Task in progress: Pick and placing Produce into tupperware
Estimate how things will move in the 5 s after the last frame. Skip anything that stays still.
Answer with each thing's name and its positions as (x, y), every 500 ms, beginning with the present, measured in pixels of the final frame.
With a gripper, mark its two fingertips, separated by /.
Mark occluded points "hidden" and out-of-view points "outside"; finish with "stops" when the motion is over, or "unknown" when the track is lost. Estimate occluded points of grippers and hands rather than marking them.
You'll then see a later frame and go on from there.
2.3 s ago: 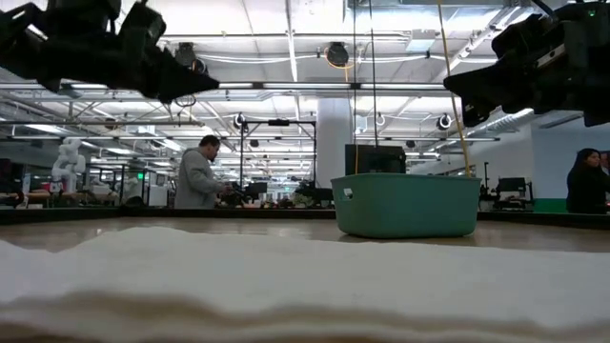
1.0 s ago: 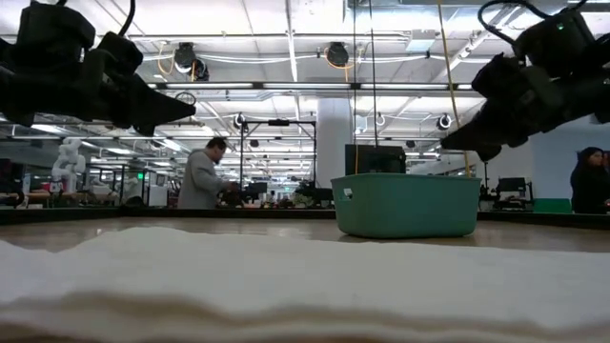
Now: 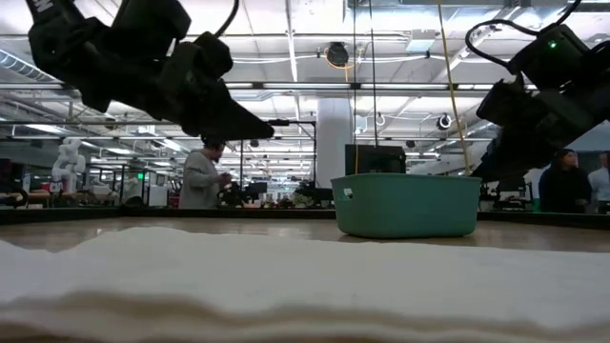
green plastic tub: (406, 206) (406, 206) (405, 206) (404, 205) (402, 205) (400, 205) (395, 205) (389, 205) stops
robot's left gripper: (271, 132)/(271, 132) (280, 150)/(280, 150) (302, 160)/(302, 160) (302, 159)/(302, 159) (300, 163)/(300, 163) (299, 166)/(299, 166) (297, 169)/(297, 169) (296, 172)/(295, 172) (296, 172)/(295, 172) (280, 135)/(279, 135) (256, 84)/(256, 84)
robot's right gripper: (467, 186)/(467, 186) (472, 184)/(472, 184) (468, 192)/(468, 192) (456, 190)/(456, 190) (456, 198)/(456, 198) (462, 195)/(462, 195) (461, 199)/(461, 199) (458, 199)/(458, 199) (456, 196)/(456, 196) (462, 172)/(462, 172) (480, 121)/(480, 121)

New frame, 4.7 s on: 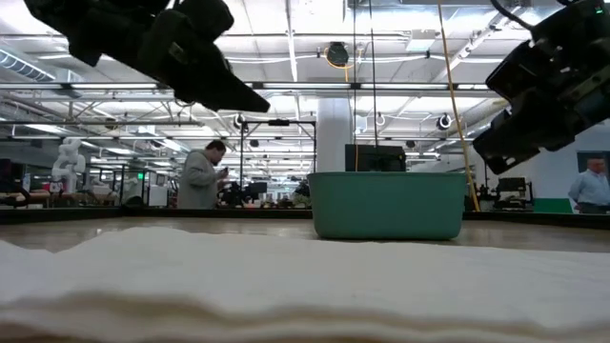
robot's left gripper: (270, 110)/(270, 110) (238, 68)/(238, 68) (178, 45)/(178, 45) (158, 40)/(158, 40) (146, 56)/(146, 56) (141, 64)/(141, 64) (126, 66)/(126, 66) (144, 82)/(144, 82) stops
robot's right gripper: (472, 154)/(472, 154) (478, 95)/(478, 95) (486, 63)/(486, 63) (498, 59)/(498, 59) (499, 66)/(499, 66) (497, 68)/(497, 68) (506, 71)/(506, 71) (499, 75)/(499, 75) (497, 77)/(497, 77) (497, 74)/(497, 74) (497, 71)/(497, 71)

